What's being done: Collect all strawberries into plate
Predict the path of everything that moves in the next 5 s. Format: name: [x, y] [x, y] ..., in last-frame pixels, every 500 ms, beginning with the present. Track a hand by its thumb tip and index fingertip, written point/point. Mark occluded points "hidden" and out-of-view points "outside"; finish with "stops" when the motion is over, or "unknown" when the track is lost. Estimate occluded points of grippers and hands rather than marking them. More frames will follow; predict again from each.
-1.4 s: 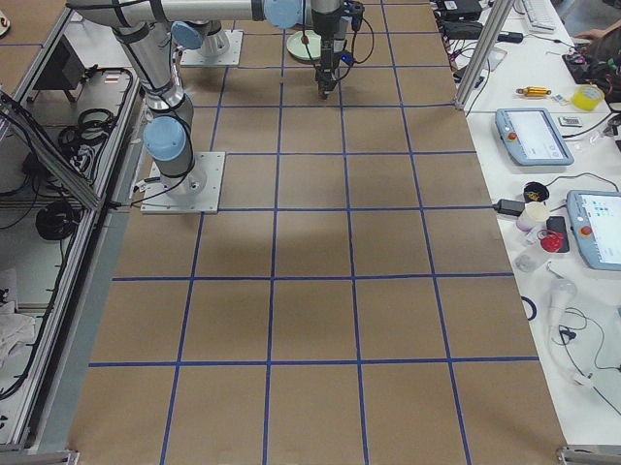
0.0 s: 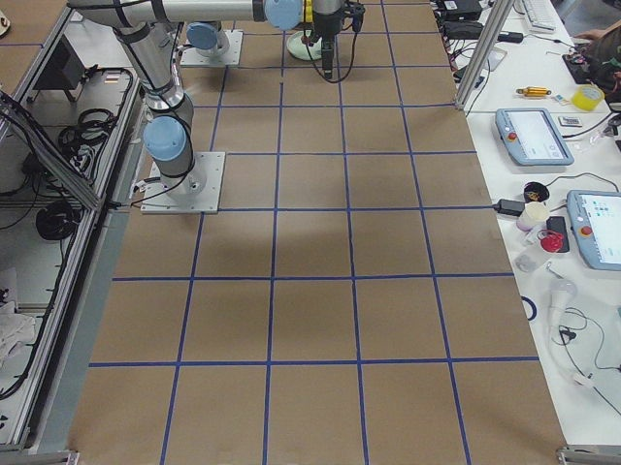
small red strawberry: [310, 43] [298, 44] stops
person's hand: [582, 38]/[574, 36] [582, 38]/[574, 36] [582, 38]/[574, 36] [582, 38]/[574, 36] [582, 38]/[574, 36] [582, 38]/[574, 36] [581, 38]/[574, 35] [575, 35]/[567, 29] [568, 33]/[561, 22] [565, 33]/[557, 23] [563, 32]/[553, 25]

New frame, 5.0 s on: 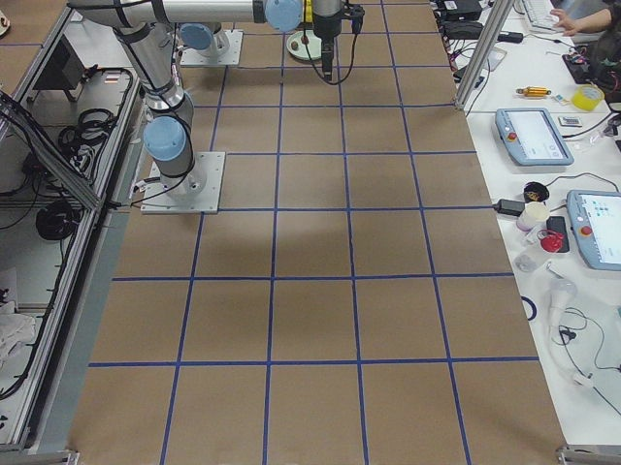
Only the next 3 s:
person's hand: [563, 32]/[553, 25] [560, 32]/[547, 24] [557, 32]/[542, 23] [554, 32]/[536, 22] [564, 37]/[550, 30] [575, 42]/[565, 38] [581, 45]/[574, 43]

